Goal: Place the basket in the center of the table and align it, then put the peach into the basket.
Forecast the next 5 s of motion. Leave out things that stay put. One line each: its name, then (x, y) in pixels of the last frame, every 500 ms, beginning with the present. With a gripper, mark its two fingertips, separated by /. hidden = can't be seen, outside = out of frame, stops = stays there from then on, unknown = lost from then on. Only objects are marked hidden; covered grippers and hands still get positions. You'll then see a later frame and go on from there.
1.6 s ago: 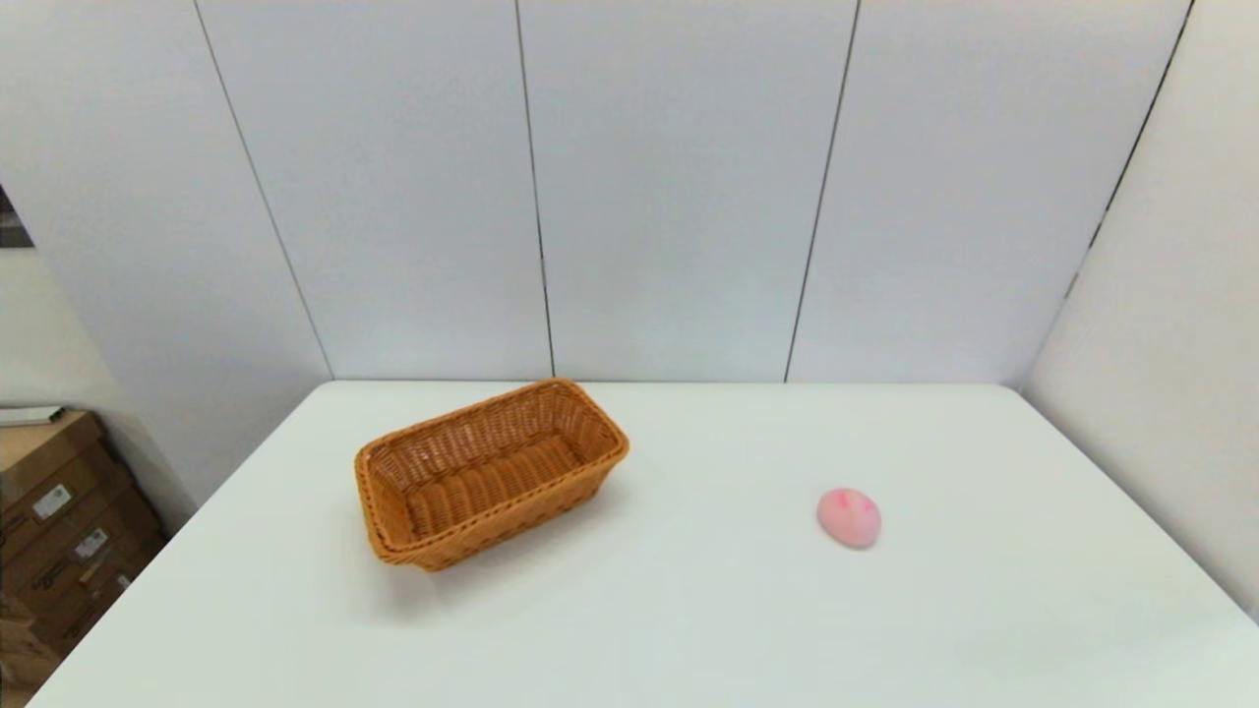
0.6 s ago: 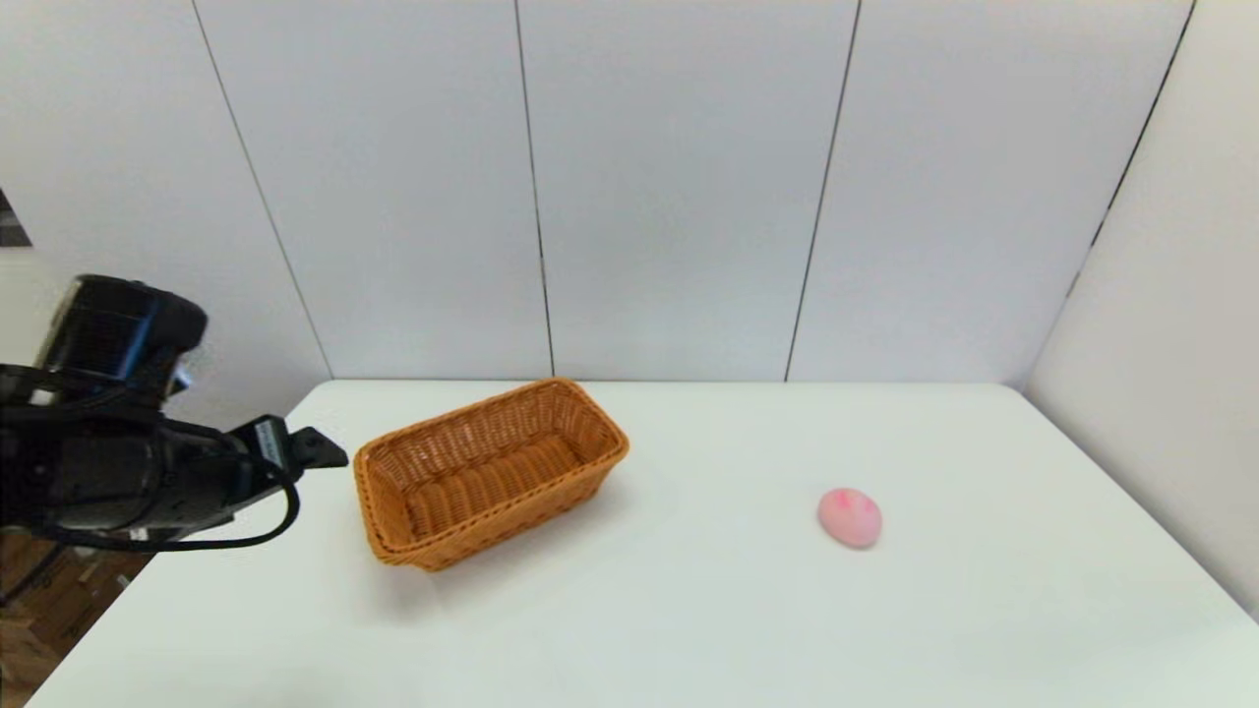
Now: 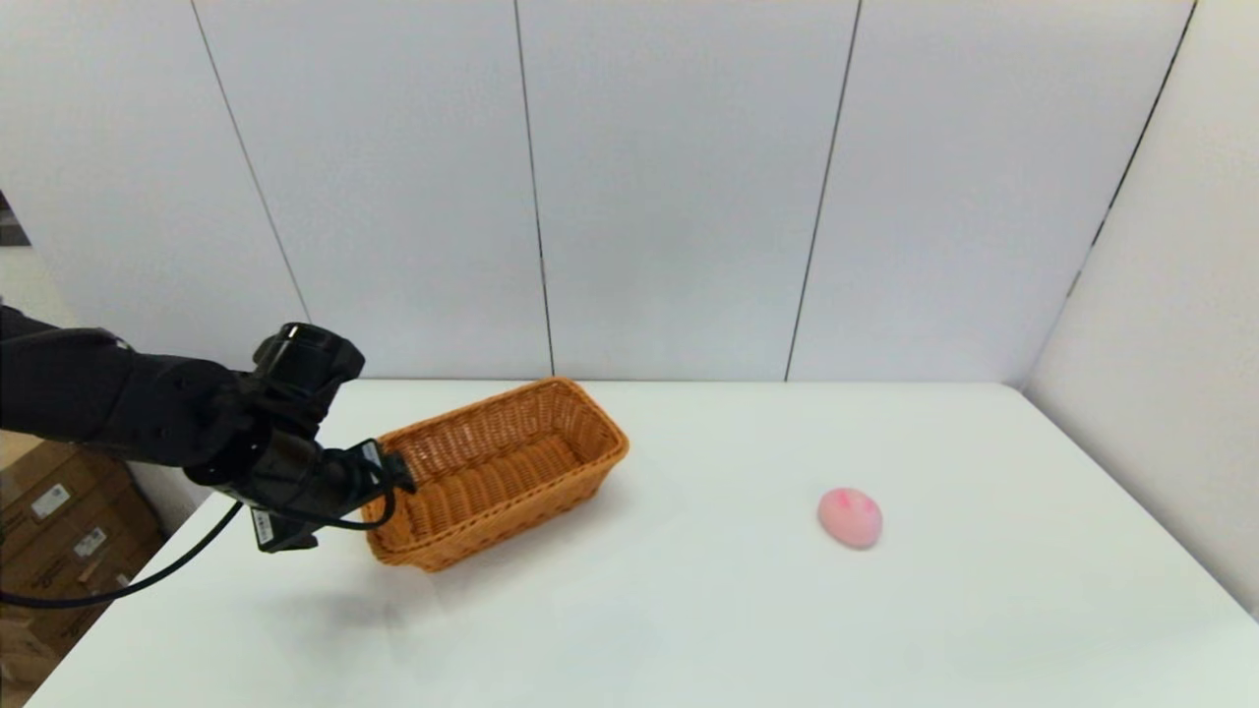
brown wicker basket: (492, 474) (493, 474) (494, 474) (528, 468) (600, 470) (651, 528) (672, 565) stops
robot's left gripper: (322, 535)/(414, 485) (363, 533)/(412, 503) (392, 522)/(402, 516) (419, 499)/(428, 491) (489, 507)/(499, 500) (537, 552)/(549, 548) (530, 573)/(561, 562) (494, 540)/(558, 519) (330, 451)/(415, 418) (84, 561)/(209, 519) outside

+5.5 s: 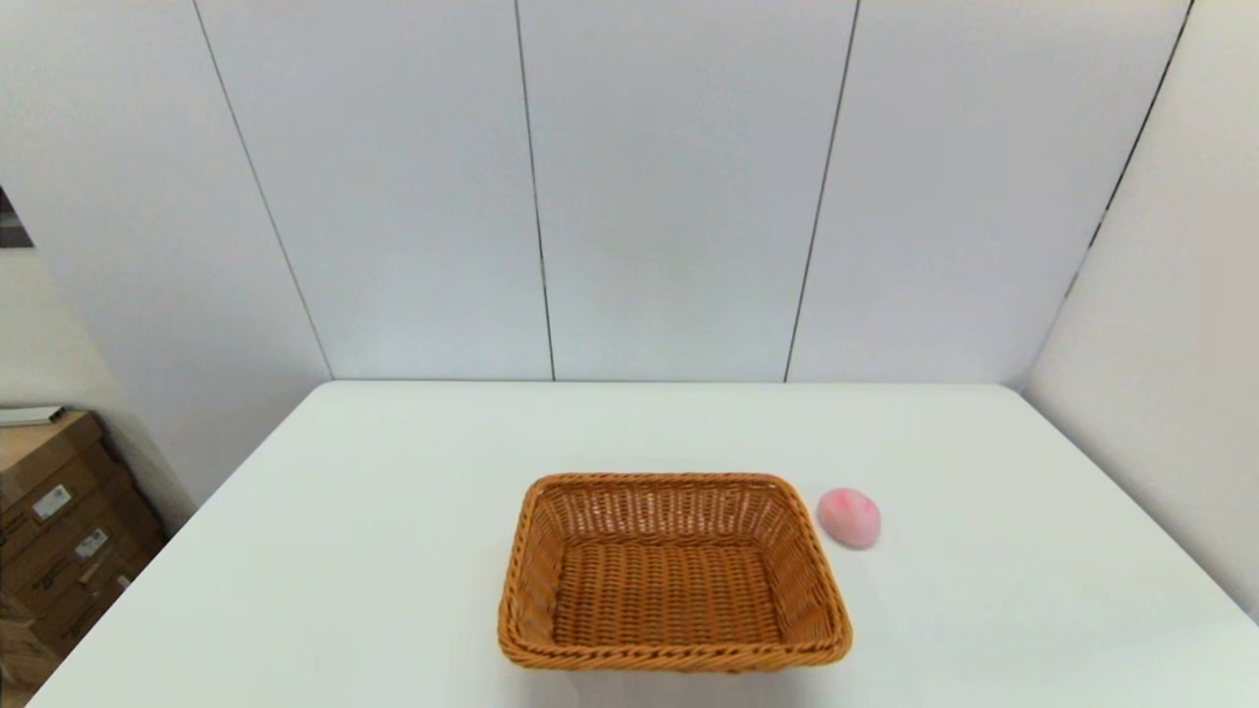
pink peach: (848, 517) (848, 517) (848, 517) (848, 517) (848, 517) (848, 517) (850, 515) (855, 510) (871, 484) (888, 469) (817, 523)
robot's right gripper: outside outside outside (1081, 489)/(1205, 503) (863, 461)/(954, 471) (820, 490)/(900, 497) (827, 511)/(882, 516) (855, 508)/(858, 509) (871, 482)/(874, 482) (887, 466)/(891, 467) (811, 526)/(815, 525)

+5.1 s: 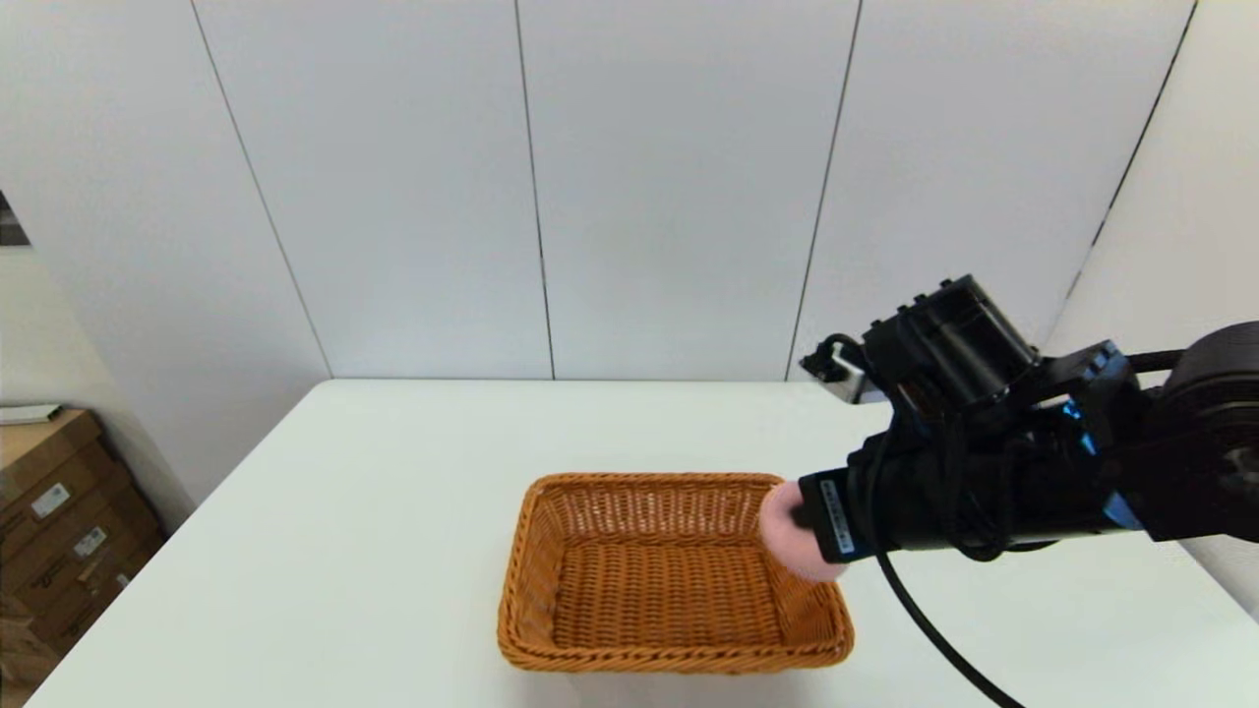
pink peach: (807, 531) (755, 563) (704, 596) stops
robot's right gripper: (798, 531)/(801, 530) (722, 551)/(745, 543) (696, 549)/(758, 529) (819, 458)/(893, 466) (966, 450)/(1049, 475) (1079, 505)/(1174, 524) outside outside outside outside outside

